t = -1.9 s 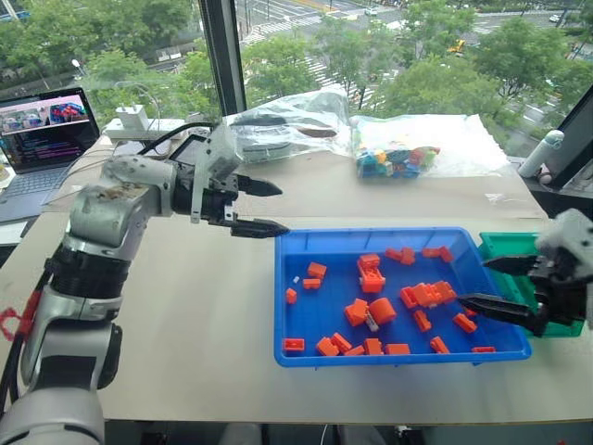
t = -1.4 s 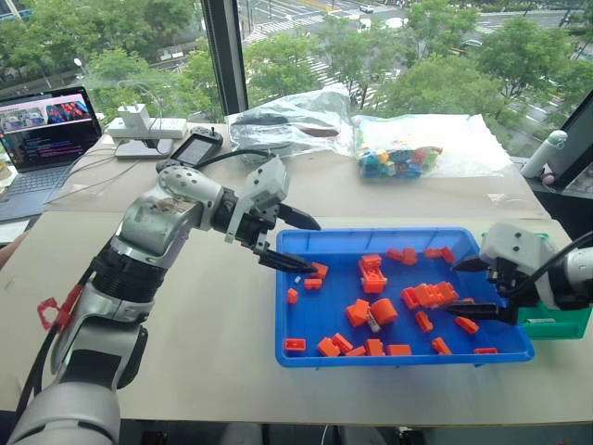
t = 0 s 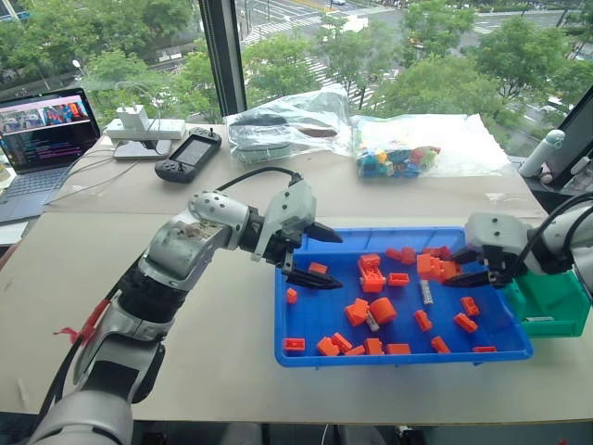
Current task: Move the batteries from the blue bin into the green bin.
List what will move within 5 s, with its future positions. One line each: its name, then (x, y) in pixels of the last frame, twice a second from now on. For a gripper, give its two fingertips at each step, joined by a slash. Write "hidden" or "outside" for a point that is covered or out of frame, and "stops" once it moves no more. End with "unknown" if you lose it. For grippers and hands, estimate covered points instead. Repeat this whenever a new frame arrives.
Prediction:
gray battery: (426, 291) (426, 291) (426, 291) (426, 291) (426, 291) (427, 286) (481, 236) (543, 256) hidden hidden hidden
stepped orange block: (437, 268) (437, 257) (436, 255) (435, 254) stops
left black gripper: (343, 241)/(344, 286) (347, 237)/(350, 281) (352, 231)/(356, 275) (356, 227)/(359, 270) (356, 227)/(359, 270) (318, 209)/(325, 247) (292, 215)/(300, 253) (295, 228)/(301, 268) stops
right black gripper: (445, 259)/(441, 284) (440, 255)/(432, 273) (432, 262)/(421, 273) (431, 274)/(409, 282) (435, 287)/(410, 299) (433, 288)/(423, 293) (485, 242)/(476, 247) (546, 262)/(537, 268) (511, 274)/(495, 284) (452, 280)/(427, 294) (416, 284)/(386, 298)

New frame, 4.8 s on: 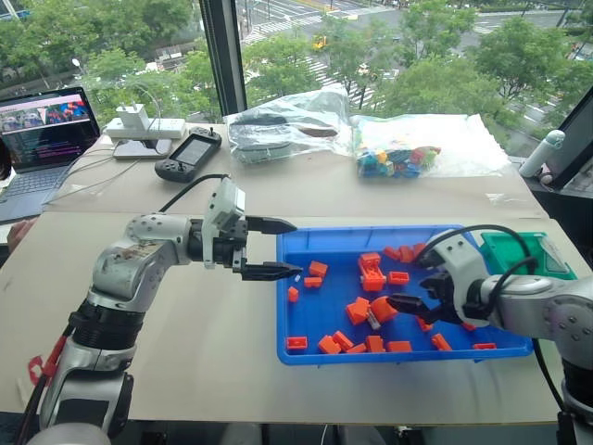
rounded orange block: (383, 311) (403, 301) (428, 290) (448, 281) (449, 281) hidden hidden hidden hidden (445, 279) (445, 279)
small orange block: (361, 307) (361, 307) (361, 307) (361, 307) (361, 307) (359, 293) (357, 275) (320, 283) (322, 287) stops
left black gripper: (298, 228)/(304, 269) (298, 228)/(305, 269) (299, 230)/(306, 270) (300, 231)/(307, 271) (300, 232)/(307, 272) (299, 231)/(305, 271) (297, 230)/(303, 270) (297, 231)/(302, 272) (302, 238)/(306, 278) stops
right black gripper: (417, 284)/(386, 299) (427, 278)/(399, 290) (444, 268)/(420, 275) (446, 265)/(422, 271) (381, 286)/(352, 309) (370, 277)/(346, 296) (360, 267)/(343, 280) (331, 275)/(311, 290) (366, 291)/(339, 311) (374, 302)/(347, 319) (371, 314)/(354, 324)

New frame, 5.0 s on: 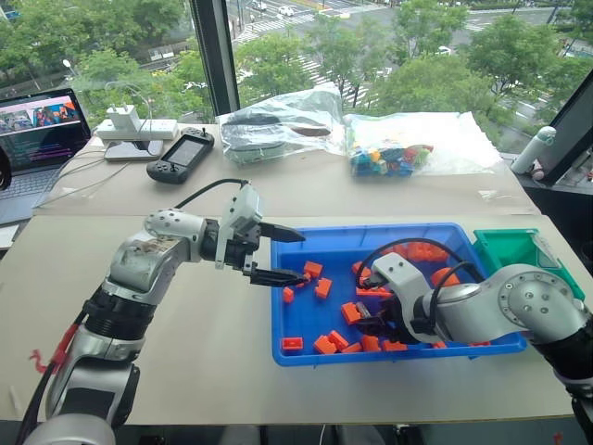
gray battery: (365, 315) (428, 297) (507, 275) (548, 272) (533, 309) hidden hidden hidden hidden hidden (533, 309)
long orange eight-stud block: (375, 286) (377, 286) (379, 287) (380, 287) (380, 287) (380, 287) (380, 287) (380, 287) (402, 282) (424, 276) (442, 272)
left black gripper: (306, 239)/(309, 279) (310, 233)/(313, 273) (315, 225)/(320, 266) (320, 218)/(324, 259) (320, 213)/(324, 255) (315, 219)/(319, 261) (310, 224)/(314, 266) (305, 231)/(309, 273) stops
right black gripper: (371, 314)/(354, 324) (432, 298)/(422, 303) (509, 277)/(500, 282) (552, 269)/(541, 274) (553, 268)/(527, 277) (494, 270)/(473, 287) (434, 272)/(419, 297) (384, 273)/(373, 307) (400, 255)/(387, 289) (417, 236)/(401, 271) (423, 228)/(406, 262)

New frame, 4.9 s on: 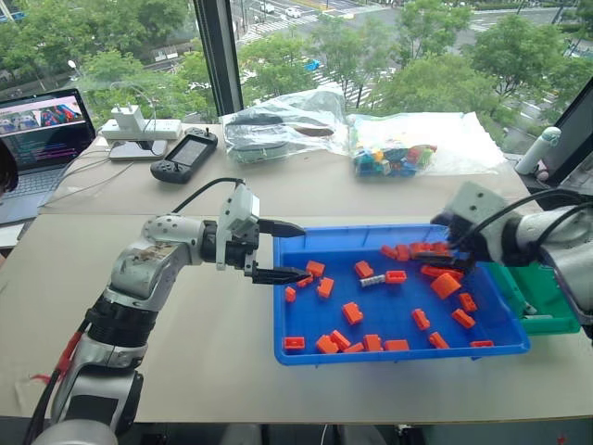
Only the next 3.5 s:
gray battery: (373, 281) (373, 281) (386, 272) (419, 251) (451, 230) (543, 242) (521, 286) (528, 291)
small orange block: (397, 277) (397, 277) (399, 279) (401, 285) (404, 291) (397, 288) (397, 288) (404, 291)
left black gripper: (307, 233)/(311, 274) (305, 234)/(310, 276) (305, 235)/(310, 277) (306, 233)/(311, 275) (307, 232)/(313, 274) (311, 231)/(316, 273) (309, 227)/(315, 268) (246, 179)/(274, 197)
right black gripper: (430, 222)/(411, 257) (394, 253)/(384, 282) (389, 261)/(386, 283) (421, 244)/(416, 260) (452, 227)/(446, 236) (545, 241)/(538, 248) (542, 240)/(514, 258) outside

